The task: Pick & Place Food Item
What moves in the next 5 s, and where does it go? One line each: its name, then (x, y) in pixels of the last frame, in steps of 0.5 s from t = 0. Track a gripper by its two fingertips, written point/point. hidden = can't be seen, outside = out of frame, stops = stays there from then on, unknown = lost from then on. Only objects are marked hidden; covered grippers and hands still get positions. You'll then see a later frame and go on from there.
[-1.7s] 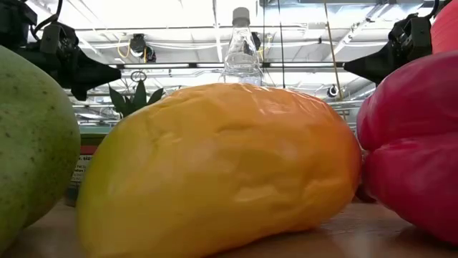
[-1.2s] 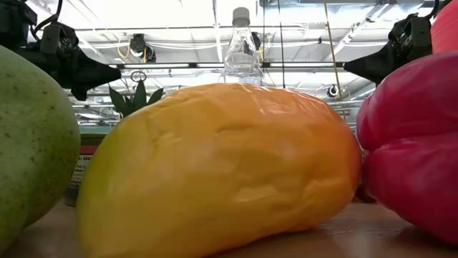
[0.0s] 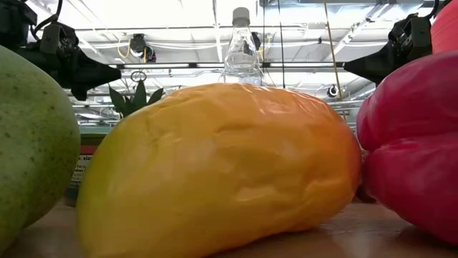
robot's left gripper: (121, 74)/(121, 72) (121, 74)/(121, 72) (121, 74)/(121, 72) (121, 74)/(121, 72) (120, 49)/(119, 46) (122, 60)/(121, 57) (125, 54)/(124, 51) (129, 48)/(128, 46) (130, 56)/(129, 53) (130, 58)/(130, 55) (131, 63)/(130, 60)
robot's right gripper: (344, 88)/(344, 88) (344, 88)/(344, 88) (344, 88)/(344, 88) (344, 88)/(344, 88) (344, 88)/(344, 88) (343, 81)/(343, 81) (343, 81)/(343, 81) (345, 45)/(345, 45) (338, 50)/(338, 50) outside outside

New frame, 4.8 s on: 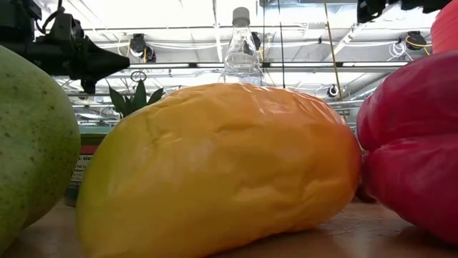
robot's right gripper: outside outside outside outside outside outside/(361, 3) outside outside outside/(276, 11) (251, 3)/(255, 25) outside/(244, 21)

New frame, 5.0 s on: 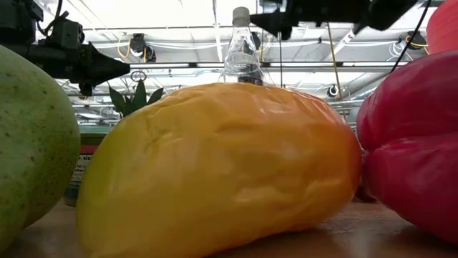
clear plastic bottle: (243, 85) (243, 85) (243, 85) (258, 58) (278, 24) (300, 30) (317, 59) (322, 86) (323, 92) stops
robot's right gripper: outside/(244, 21) (221, 27)/(229, 46) (222, 31)/(228, 49) (230, 8)/(231, 15) outside outside (290, 20)/(292, 24) (301, 40)/(305, 44) (301, 51)/(305, 55) (301, 33)/(308, 42) outside

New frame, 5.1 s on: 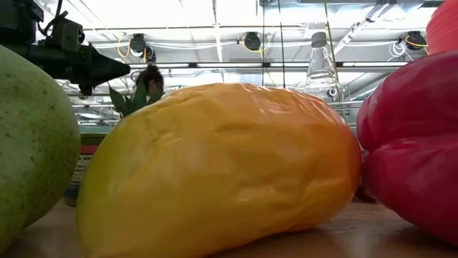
robot's left gripper: (131, 69)/(131, 67) (131, 69)/(131, 67) (131, 68)/(131, 66) (131, 64)/(131, 62) (131, 22)/(129, 18) outside (280, 75)/(283, 63) (257, 117)/(259, 103) (256, 164)/(258, 160) (260, 164)/(263, 161) (254, 114)/(254, 113)
robot's right gripper: outside outside outside outside (349, 10)/(349, 10) (345, 15)/(345, 15) (344, 19)/(344, 19) stops

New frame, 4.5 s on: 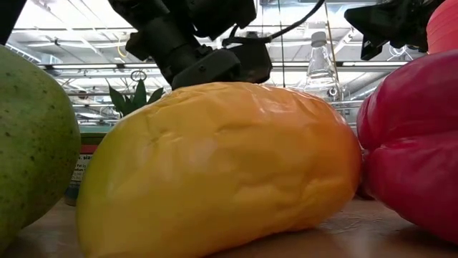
bunch of red grapes: (293, 170) hidden (219, 7) (159, 28) (131, 50) (141, 50) (192, 33) (245, 84) hidden hidden hidden
robot's left gripper: (260, 164)/(263, 161) (254, 114)/(254, 113) (212, 8)/(212, 6) (149, 32)/(149, 29) (133, 51)/(132, 48) (137, 54)/(137, 51) (191, 36)/(193, 34) (239, 84)/(241, 82) (224, 112)/(227, 112) (230, 122)/(233, 121) (240, 125)/(243, 124)

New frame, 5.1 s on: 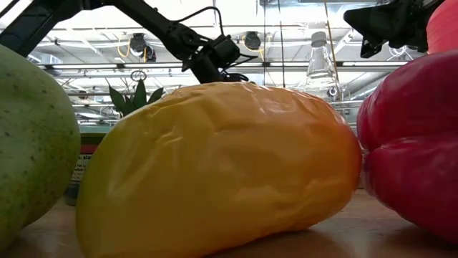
robot's left gripper: (240, 125)/(244, 123) (236, 121)/(250, 116) (228, 65)/(238, 56) outside (137, 27)/(136, 24) (137, 25)/(136, 22) (137, 27)/(136, 23) (137, 29)/(136, 26) stops
robot's right gripper: (342, 20)/(342, 20) (342, 21)/(342, 21) (341, 23)/(341, 23) (341, 23)/(341, 23) (341, 24)/(341, 24) (338, 32)/(338, 32) outside (298, 47)/(298, 47) (304, 117)/(304, 117) (315, 131)/(315, 131) (316, 166)/(316, 166)

